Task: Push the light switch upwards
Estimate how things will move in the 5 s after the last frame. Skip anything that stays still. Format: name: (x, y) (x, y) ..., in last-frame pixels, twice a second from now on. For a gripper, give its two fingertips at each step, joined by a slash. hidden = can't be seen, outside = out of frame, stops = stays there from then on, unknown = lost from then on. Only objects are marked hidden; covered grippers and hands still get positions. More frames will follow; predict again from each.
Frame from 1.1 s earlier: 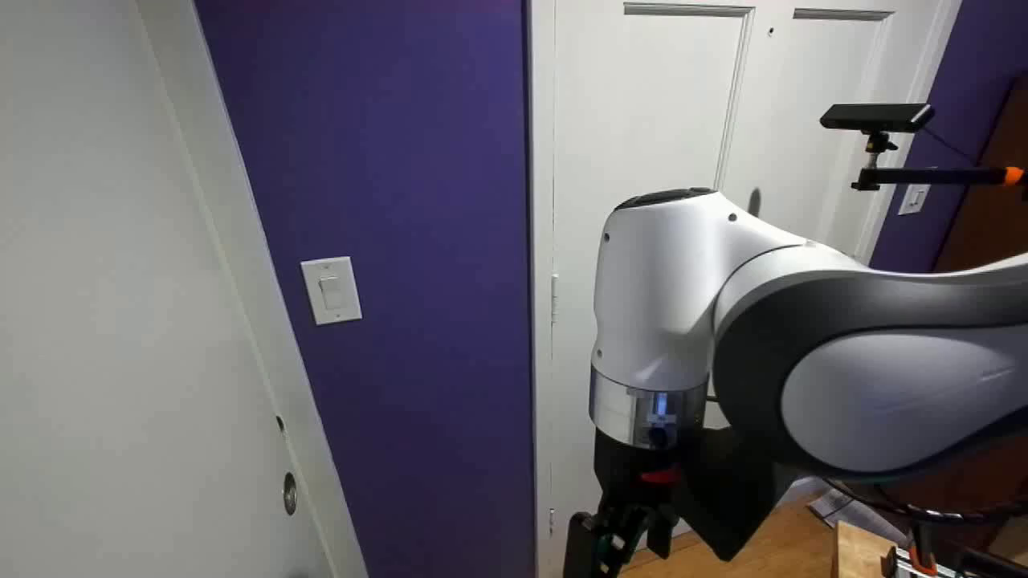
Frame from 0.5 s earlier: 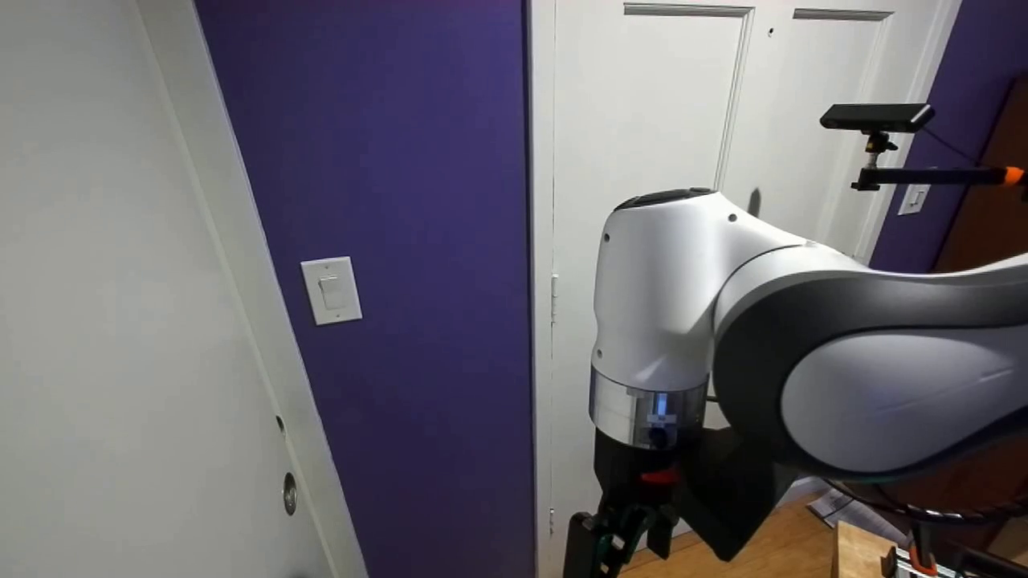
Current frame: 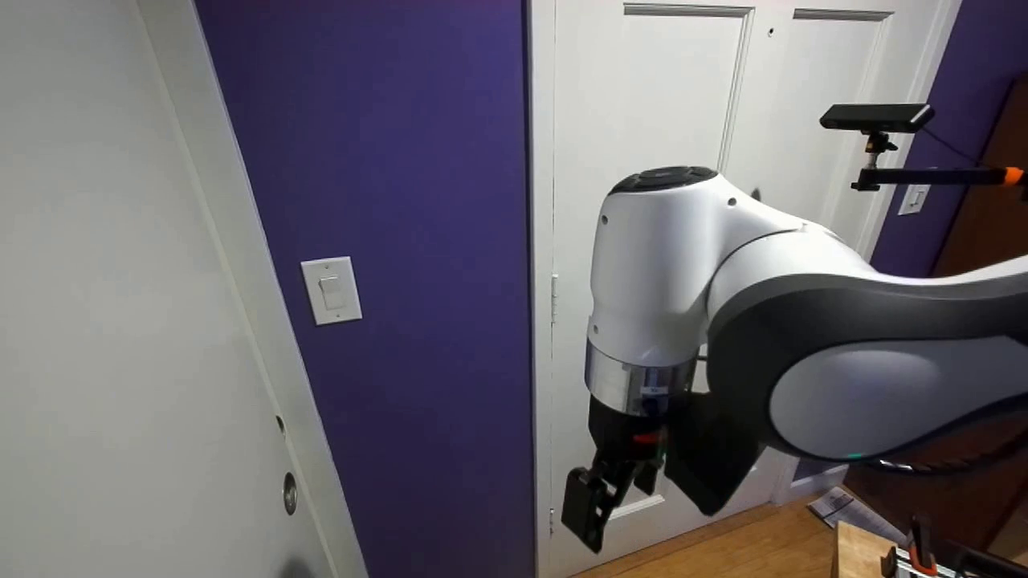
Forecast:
gripper: (640, 489)/(592, 541) (558, 384)/(519, 427) (484, 330)/(446, 363) (438, 296)/(397, 322) (432, 295)/(390, 320) (410, 288)/(384, 305) (361, 295)/(358, 297) (345, 288)/(344, 288) (333, 286)/(333, 286) stops

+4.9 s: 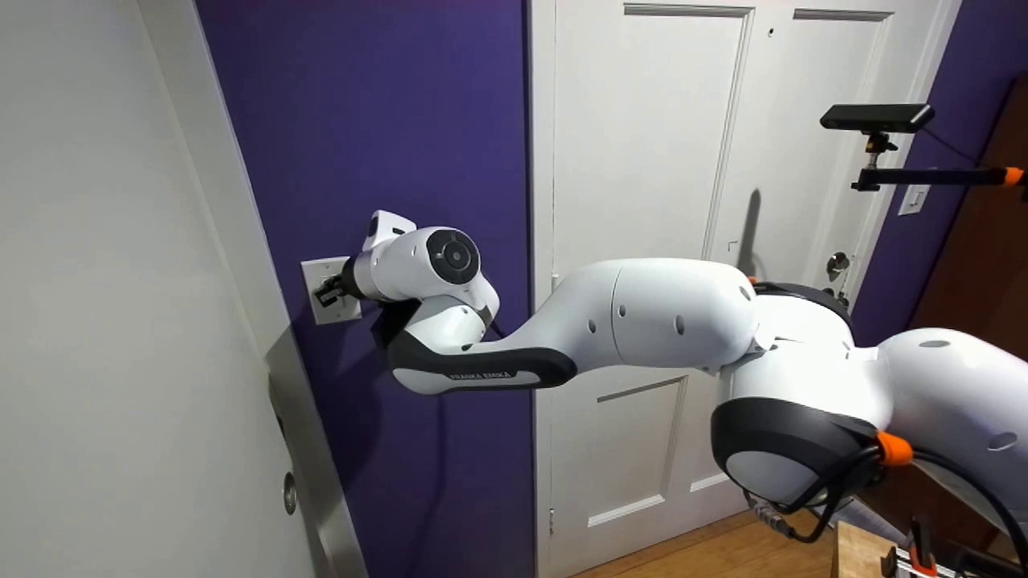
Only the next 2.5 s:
gripper: (331, 285)/(330, 285) (313, 309)/(312, 309) (337, 322)/(315, 334) (403, 338)/(359, 365) (454, 351)/(405, 377) (514, 398)/(468, 438)

